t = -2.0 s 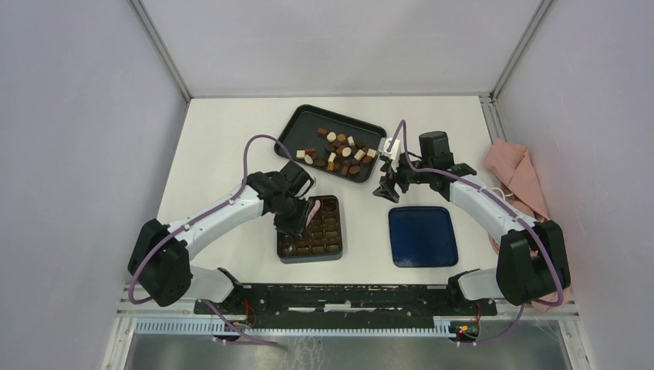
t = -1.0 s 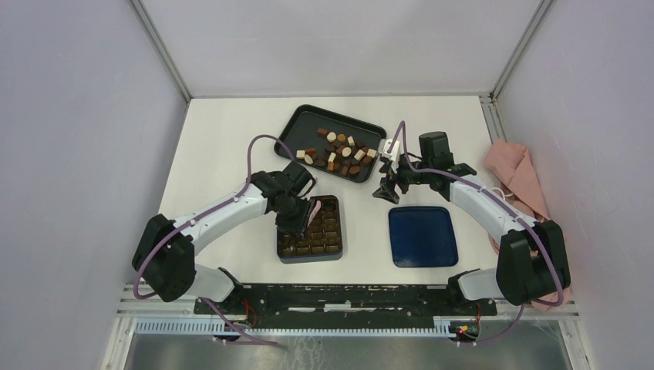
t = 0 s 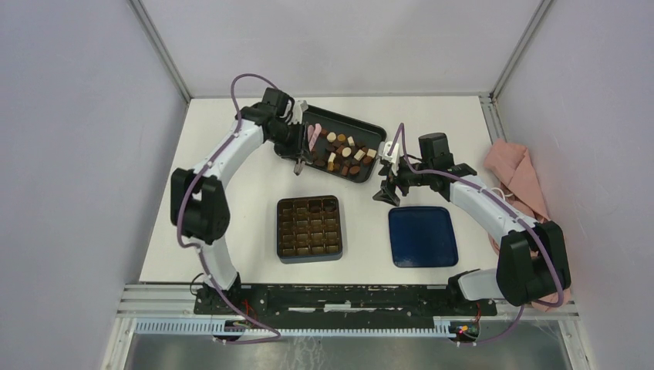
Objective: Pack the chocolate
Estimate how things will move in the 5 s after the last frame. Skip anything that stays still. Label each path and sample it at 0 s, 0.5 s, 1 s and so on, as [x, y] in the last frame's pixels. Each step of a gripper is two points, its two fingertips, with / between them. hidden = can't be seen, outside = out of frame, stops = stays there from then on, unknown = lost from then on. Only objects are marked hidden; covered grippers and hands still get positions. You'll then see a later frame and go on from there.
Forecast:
pink-tipped tongs: [308, 149] [308, 144] [307, 133] [307, 122] [300, 134] [292, 152] [291, 160] [289, 163] [291, 170] stops
black tray of chocolates: [330, 143] [330, 143] [330, 143] [330, 143] [330, 143] [330, 143] [328, 146] [320, 158] [318, 163] stops
brown chocolate piece: [322, 132] [322, 132] [322, 132] [322, 132] [322, 132] [321, 132] [318, 134] [309, 150] [307, 154] stops
brown chocolate piece: [311, 151] [311, 151] [311, 151] [311, 151] [311, 151] [310, 152] [309, 156] [303, 172] [302, 178] stops
round white chocolate: [331, 136] [331, 136] [331, 136] [331, 136] [331, 136] [331, 136] [329, 139] [320, 152] stops
robot's left gripper: [305, 161]/[312, 161] [304, 156]/[310, 156] [304, 153]/[311, 153] [308, 141]/[314, 141] [296, 153]/[303, 154] [291, 161]/[297, 162] [289, 169]/[296, 170] [288, 174]/[295, 175] [286, 185]/[293, 185] [290, 180]/[298, 180] [289, 177]/[297, 178]
robot's right gripper: [373, 197]/[378, 174] [373, 197]/[378, 174] [374, 197]/[378, 174] [377, 177]/[392, 164] [370, 164]/[379, 165] [369, 165]/[374, 165] [369, 165]/[373, 165] [366, 173]/[370, 172] [366, 168]/[378, 162] [370, 161]/[380, 137] [373, 176]/[379, 152]

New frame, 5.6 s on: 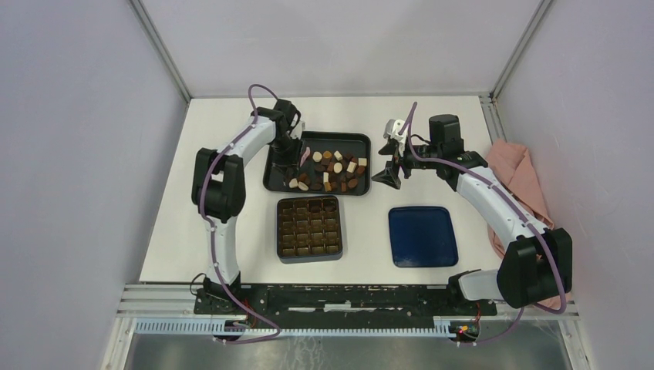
pink-tipped tongs: [297, 167] [299, 165] [301, 164] [300, 168] [296, 173] [292, 178] [288, 192] [286, 218] [287, 222] stops
brown chocolate piece: [307, 154] [307, 154] [308, 154] [308, 155] [306, 158] [304, 160] [303, 173] [301, 198] [302, 204] stops
robot's left gripper: [290, 176]/[299, 177] [292, 176]/[301, 176] [293, 176]/[302, 178] [293, 175]/[301, 176] [293, 174]/[300, 175] [291, 174]/[299, 175] [279, 208]/[287, 209] [280, 232]/[288, 233] stops

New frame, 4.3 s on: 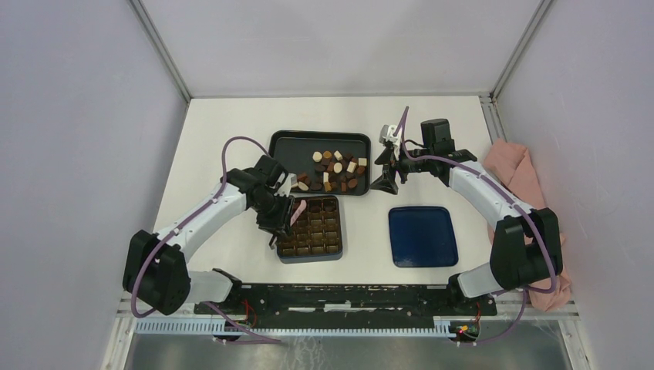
pink-tipped tongs: [288, 223] [288, 224] [289, 224] [289, 224] [293, 203] [296, 182] [292, 179] [288, 184] stops
robot's left gripper: [281, 235]/[289, 236] [281, 235]/[289, 236] [281, 235]/[290, 237] [281, 235]/[290, 237] [288, 218]/[295, 219] [293, 183]/[301, 185] [278, 186]/[286, 188] [275, 191]/[283, 195] stops

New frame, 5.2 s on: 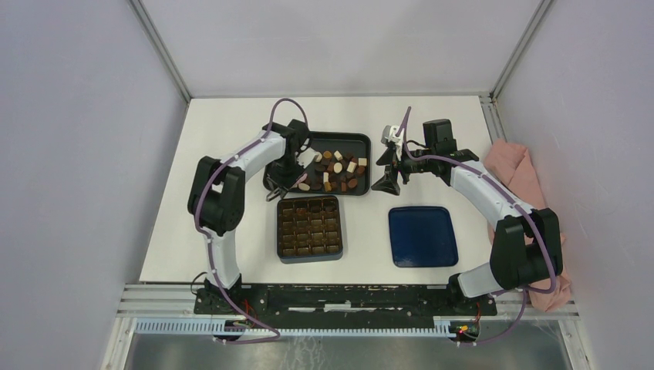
pink-tipped tongs: [288, 187] [288, 179] [280, 173] [273, 213] [275, 225] [276, 227] [282, 216] [295, 187] [304, 168] stops
brown chocolate piece: [304, 177] [304, 168] [293, 150] [284, 189] [286, 204] [288, 208] stops
robot's left gripper: [277, 193]/[282, 197] [278, 185]/[283, 188] [274, 184]/[280, 186] [269, 225]/[275, 226] [272, 236]/[278, 237] [272, 238]/[279, 239] [273, 235]/[280, 236] [290, 208]/[295, 209] [300, 178]/[305, 180] stops

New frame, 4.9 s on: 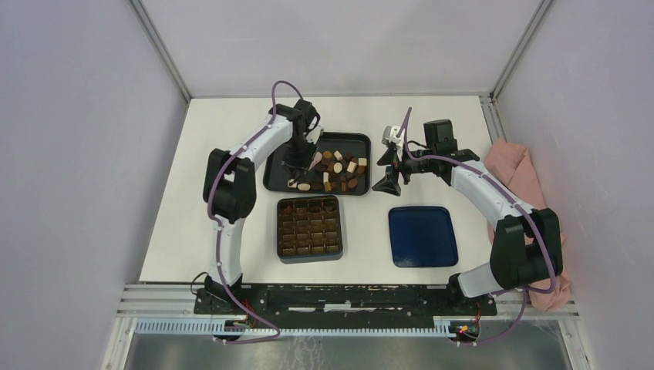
pink-tipped tongs: [306, 169] [306, 165] [307, 162] [307, 165] [304, 193] [304, 218] [309, 233] [311, 234] [314, 234] [308, 204] [292, 164]
round white chocolate: [317, 156] [317, 153] [317, 150] [318, 151] [316, 173] [319, 196] [326, 215] [329, 217] stops
robot's left gripper: [296, 178]/[304, 181] [297, 177]/[306, 180] [300, 175]/[307, 177] [298, 164]/[304, 166] [292, 201]/[298, 203] [298, 230]/[304, 233] [302, 245]/[309, 249] [304, 243]/[310, 246] [304, 243]/[313, 247] [312, 225]/[319, 228] [288, 168]/[296, 170]
robot's right gripper: [373, 187]/[377, 164] [373, 187]/[377, 164] [373, 188]/[377, 164] [373, 189]/[377, 164] [380, 226]/[370, 195] [378, 210]/[373, 181] [375, 193]/[378, 166] [375, 194]/[377, 166] [375, 195]/[377, 167] [374, 201]/[373, 172] [362, 201]/[366, 172]

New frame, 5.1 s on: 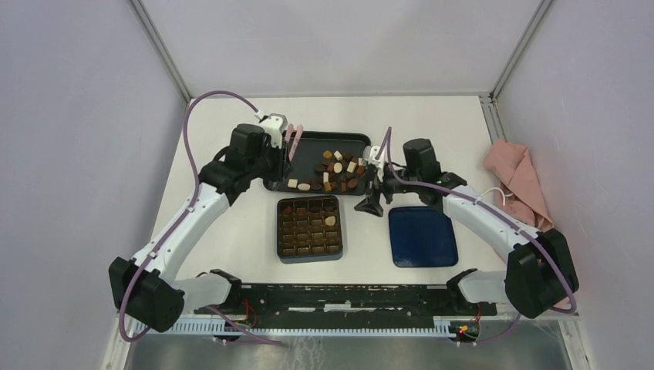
pink-tipped tongs: [286, 153] [280, 160] [277, 159] [277, 159] [277, 159] [279, 161] [282, 163] [293, 166] [309, 170] [315, 166] [317, 164]
square compartment box: [310, 229] [310, 229] [310, 229] [316, 230] [339, 234] [344, 234] stops
brown chocolate piece: [301, 211] [301, 211] [301, 211] [306, 213] [321, 222] [326, 222] stops
brown chocolate piece: [288, 211] [288, 211] [288, 211] [292, 215] [309, 228] [314, 227] stops
round white chocolate: [330, 220] [330, 220] [330, 220] [335, 218] [350, 215] [356, 215] [359, 217] stops
robot's left gripper: [284, 166]/[292, 168] [275, 168]/[283, 171] [271, 166]/[279, 169] [270, 166]/[279, 169] [271, 167]/[279, 169] [271, 167]/[279, 169] [273, 169]/[281, 171] [296, 179]/[303, 181] [305, 182]/[312, 183] [308, 177]/[315, 178] [309, 174]/[317, 175]
robot's right gripper: [354, 208]/[359, 181] [341, 211]/[348, 206] [333, 203]/[340, 200] [339, 198]/[341, 197] [349, 195]/[349, 195] [352, 187]/[352, 187] [359, 198]/[364, 195] [360, 187]/[368, 174] [373, 186]/[376, 168] [375, 189]/[378, 171] [375, 191]/[378, 173]

